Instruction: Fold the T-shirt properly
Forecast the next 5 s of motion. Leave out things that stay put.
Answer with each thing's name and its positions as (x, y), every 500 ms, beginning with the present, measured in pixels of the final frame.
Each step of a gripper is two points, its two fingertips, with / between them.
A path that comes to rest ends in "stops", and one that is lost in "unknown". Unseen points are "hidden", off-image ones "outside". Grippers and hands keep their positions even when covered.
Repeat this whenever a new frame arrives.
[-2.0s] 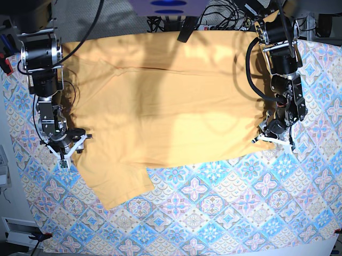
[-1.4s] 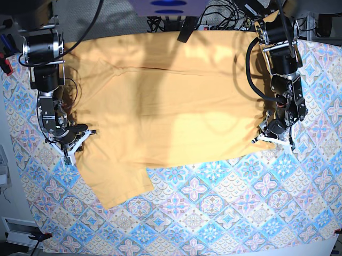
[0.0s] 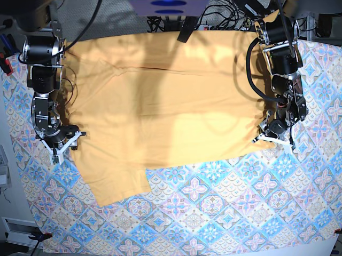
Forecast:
yellow T-shirt: (161, 105) (161, 105) (160, 101) (158, 94) (158, 87) (157, 85) (158, 84) (159, 84) (160, 82) (161, 80) (158, 77)
robot's left gripper: (260, 131)/(259, 131) (259, 131)/(259, 131) (263, 129)/(262, 129) (266, 114)/(266, 114) (276, 100)/(275, 100) (275, 97)/(274, 98) (276, 97)/(276, 97) (286, 94)/(285, 94) (286, 90)/(285, 90) (285, 88)/(284, 88) (278, 71)/(278, 71)
robot's right gripper: (75, 142)/(64, 142) (71, 142)/(71, 142) (69, 148)/(69, 148) (52, 129)/(52, 129) (48, 125)/(48, 125) (46, 146)/(46, 146) (55, 133)/(54, 133) (54, 123)/(53, 123) (57, 127)/(57, 127) (56, 113)/(56, 113) (56, 112)/(56, 112)

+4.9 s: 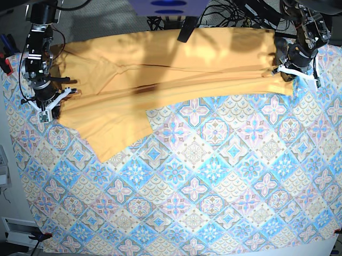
yellow T-shirt: (158, 77) (157, 77) (156, 77) (147, 78) (148, 78) (149, 78) (149, 78) (148, 77) (148, 75) (150, 71) (149, 70)
robot's left gripper: (282, 75)/(281, 75) (271, 67)/(267, 69) (279, 79)/(268, 82) (275, 79)/(264, 82) (275, 79)/(264, 82) (275, 79)/(264, 82) (275, 79)/(264, 82) (275, 79)/(264, 82) (275, 82)/(265, 85) (275, 86)/(265, 89) (275, 85)/(265, 88)
robot's right gripper: (56, 112)/(56, 112) (56, 111)/(56, 111) (56, 112)/(56, 112) (47, 112)/(43, 112) (58, 138)/(53, 138) (83, 140)/(74, 142) (82, 136)/(70, 138) (76, 136)/(76, 136) (58, 126)/(58, 126) (42, 94)/(42, 94) (46, 97)/(42, 98)

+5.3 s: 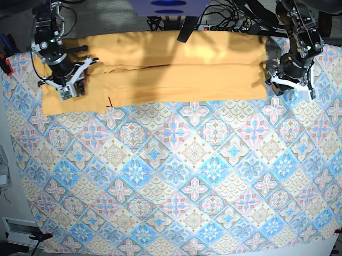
yellow T-shirt: (149, 70) (149, 70) (149, 70) (149, 70) (149, 70) (149, 70) (150, 70) (162, 69) (167, 68) stops
robot's left gripper: (283, 83)/(272, 87) (281, 68)/(268, 74) (270, 71)/(256, 73) (268, 67)/(255, 70) (264, 66)/(251, 68) (252, 62)/(238, 63) (249, 66)/(245, 67) (273, 69)/(271, 70) (269, 57)/(260, 60) (282, 60)/(267, 64) (287, 64)/(272, 67)
robot's right gripper: (83, 89)/(79, 91) (96, 83)/(93, 85) stops

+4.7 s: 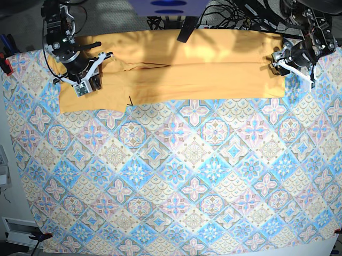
robot's left gripper: (286, 62)/(271, 65) (289, 67)/(274, 71) (286, 68)/(272, 73) (279, 71)/(265, 75) (267, 66)/(261, 67) (257, 79)/(251, 80) (272, 78)/(261, 78) (286, 67)/(267, 67) (289, 66)/(270, 66) (281, 65)/(262, 65) (282, 65)/(263, 65)

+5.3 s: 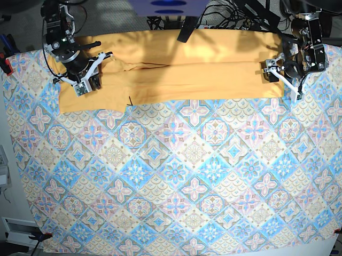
yellow T-shirt: (167, 68) (164, 66) (165, 66) (166, 66) (166, 66) (166, 66) (165, 66) (159, 66) (152, 67) (155, 69) (149, 70)
robot's left gripper: (279, 65)/(262, 66) (267, 57)/(262, 57) (258, 72)/(253, 71) (276, 66)/(267, 66) (286, 59)/(270, 59) (278, 57)/(263, 58) (274, 56)/(267, 57) (249, 61)/(248, 61) (240, 71)/(239, 70) (246, 83)/(245, 83) (240, 86)/(239, 86)
robot's right gripper: (98, 82)/(94, 83) (98, 82)/(95, 83) (98, 82)/(94, 84) (97, 82)/(93, 84) (98, 82)/(94, 84) (98, 82)/(95, 84) (98, 82)/(95, 84) (97, 84)/(94, 85) (97, 87)/(94, 89) (97, 87)/(93, 88) (97, 90)/(93, 91)

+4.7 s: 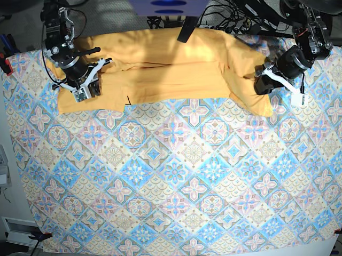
yellow T-shirt: (158, 69) (144, 70) (136, 71) stops
robot's left gripper: (255, 86)/(254, 86) (216, 80)/(215, 79) (187, 74)/(186, 74) (181, 74)/(180, 73) (192, 73)/(180, 67) (222, 78)/(208, 71) (213, 72)/(200, 67) (201, 68)/(198, 67) (170, 55)/(169, 54) (187, 62)/(176, 50) (219, 86)/(204, 75)

